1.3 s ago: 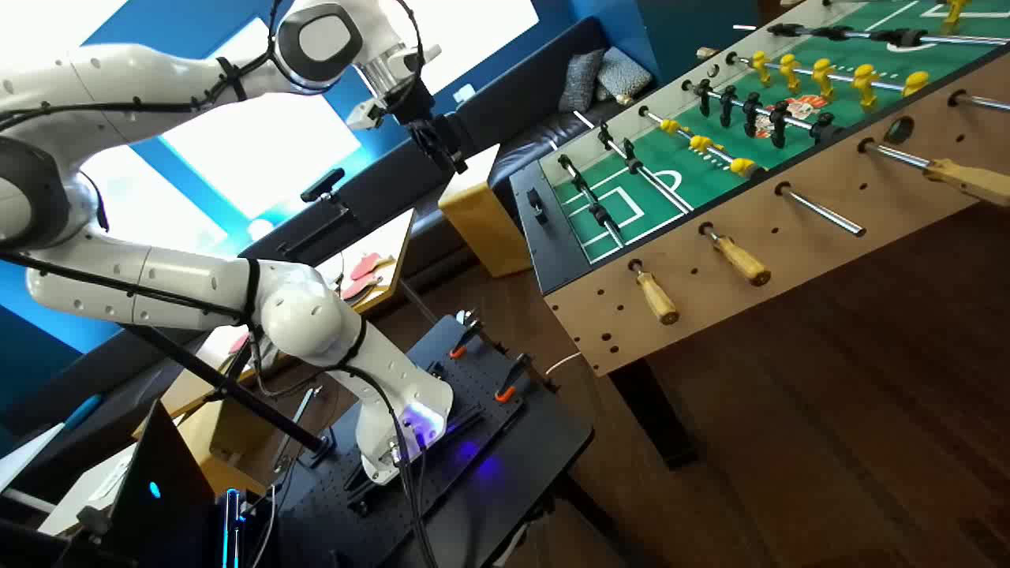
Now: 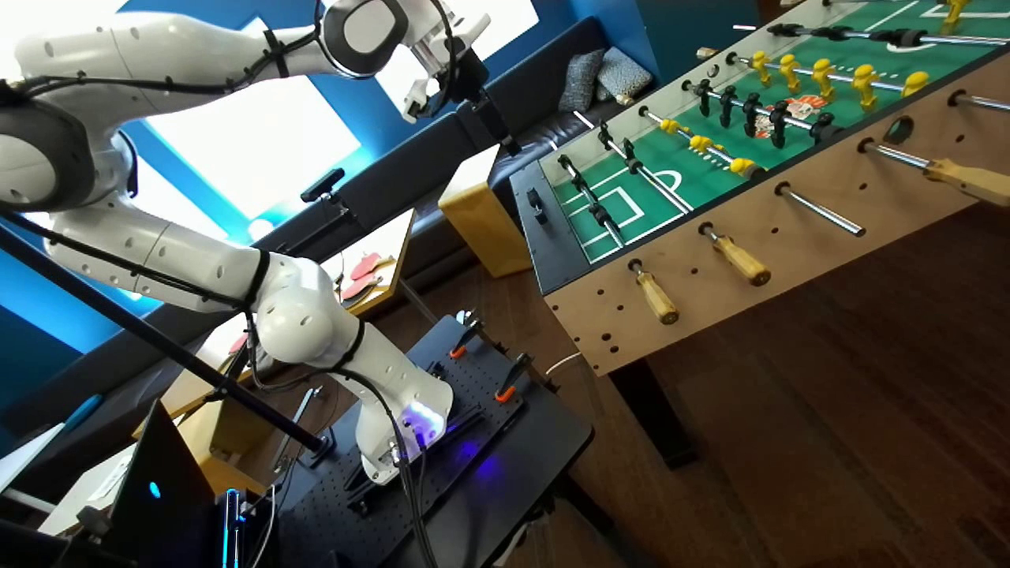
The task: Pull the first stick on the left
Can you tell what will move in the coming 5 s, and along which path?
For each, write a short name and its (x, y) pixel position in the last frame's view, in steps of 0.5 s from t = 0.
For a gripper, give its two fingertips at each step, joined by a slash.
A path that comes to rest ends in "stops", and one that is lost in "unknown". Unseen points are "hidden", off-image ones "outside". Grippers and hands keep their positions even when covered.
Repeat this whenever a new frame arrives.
gripper: (518, 150)/(509, 136) (538, 167)/(535, 149) (541, 169)/(544, 145) (562, 213)/(580, 179) (564, 215)/(583, 180) (588, 239)/(619, 201) (618, 277)/(655, 241) (620, 302)/(657, 270) (631, 313)/(668, 283) (651, 311)/(674, 293) (656, 314)/(674, 301)

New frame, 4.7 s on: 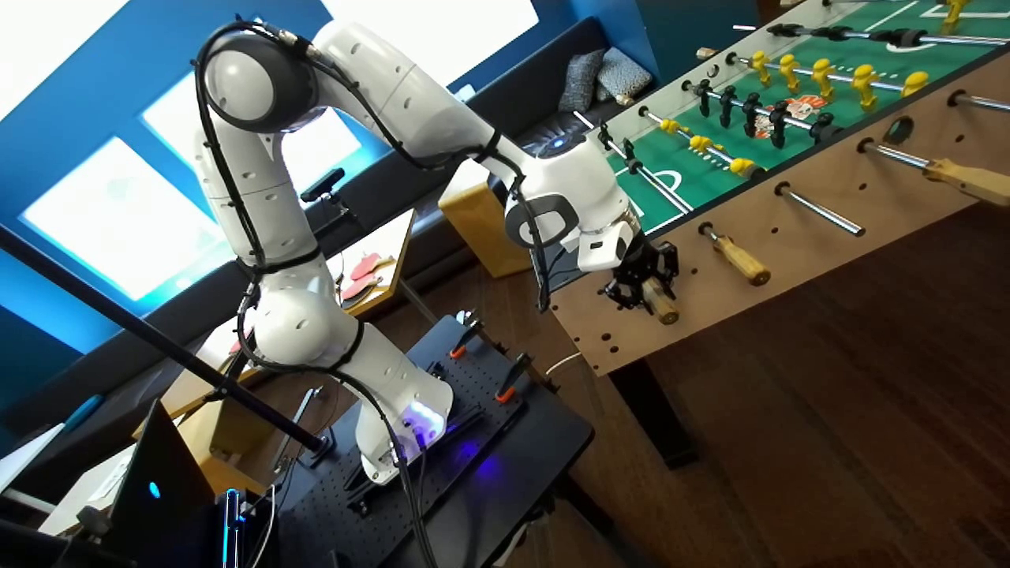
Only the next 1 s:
foosball rod with wooden handle: (617, 240) (626, 253) (645, 281)
gripper: (653, 310)/(671, 296) (662, 325)/(681, 311) (692, 380)/(717, 366)

